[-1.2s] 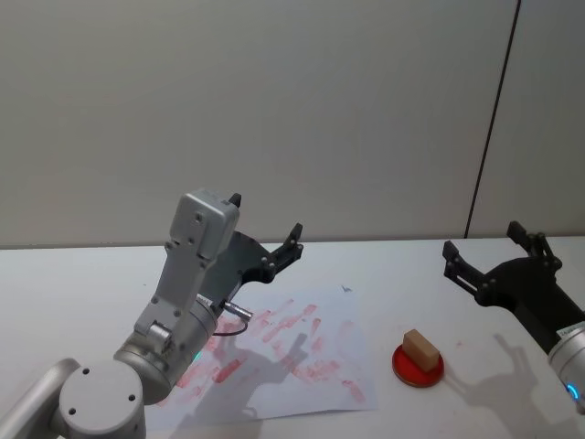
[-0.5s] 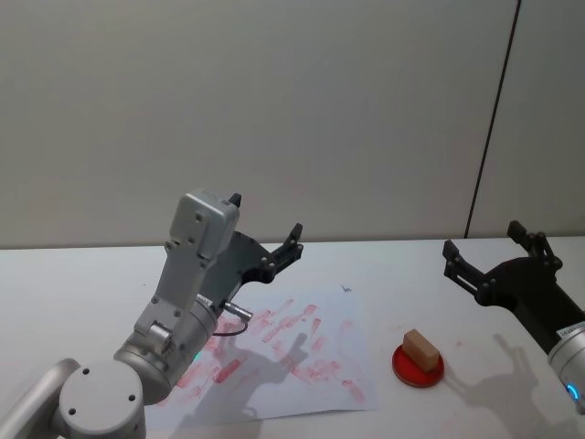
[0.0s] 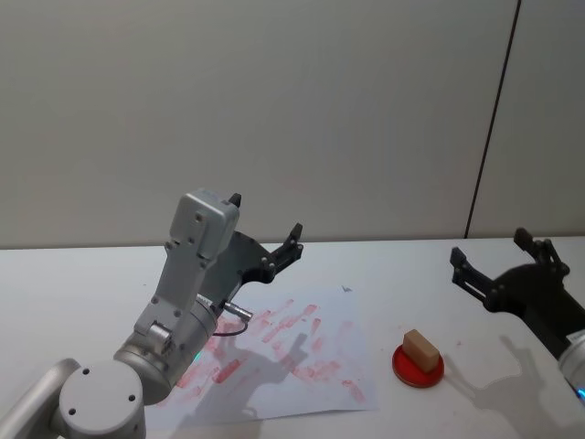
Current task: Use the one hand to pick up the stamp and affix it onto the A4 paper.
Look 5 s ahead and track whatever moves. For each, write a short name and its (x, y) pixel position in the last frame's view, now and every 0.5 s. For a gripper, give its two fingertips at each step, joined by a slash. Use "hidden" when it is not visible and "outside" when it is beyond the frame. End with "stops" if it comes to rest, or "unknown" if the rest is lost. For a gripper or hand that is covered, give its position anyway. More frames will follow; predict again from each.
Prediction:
wooden block stamp: (420, 350) (420, 350) (420, 350) (420, 350) (420, 350) (420, 350) (420, 350) (411, 334) (377, 311) (344, 324) (329, 347)
robot's right gripper: (458, 258)/(518, 239) (477, 305)/(531, 283) (450, 341)/(497, 313) (418, 354)/(461, 324) (403, 361)/(446, 331) (398, 359)/(433, 335) (407, 352)/(421, 342) (406, 342)/(416, 335) (362, 300)/(372, 293) (328, 324)/(337, 317) (313, 359)/(322, 351)

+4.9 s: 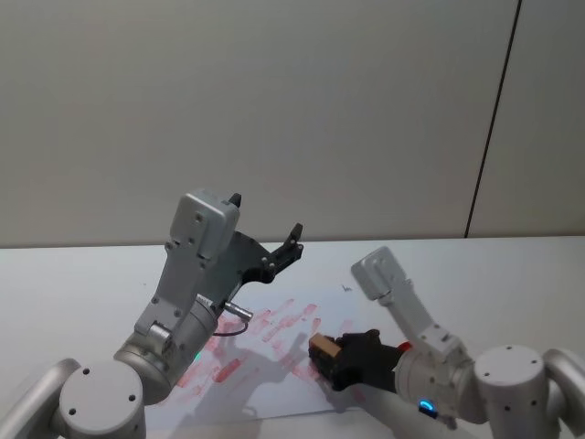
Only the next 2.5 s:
wooden block stamp: (325, 352) (341, 327) (357, 303) (379, 305) (404, 327) (424, 344)
robot's right gripper: (316, 355)/(325, 347) (305, 351)/(314, 343) (329, 295)/(339, 289) (388, 304)/(398, 298) (403, 323)/(413, 317) (416, 348)/(426, 341)

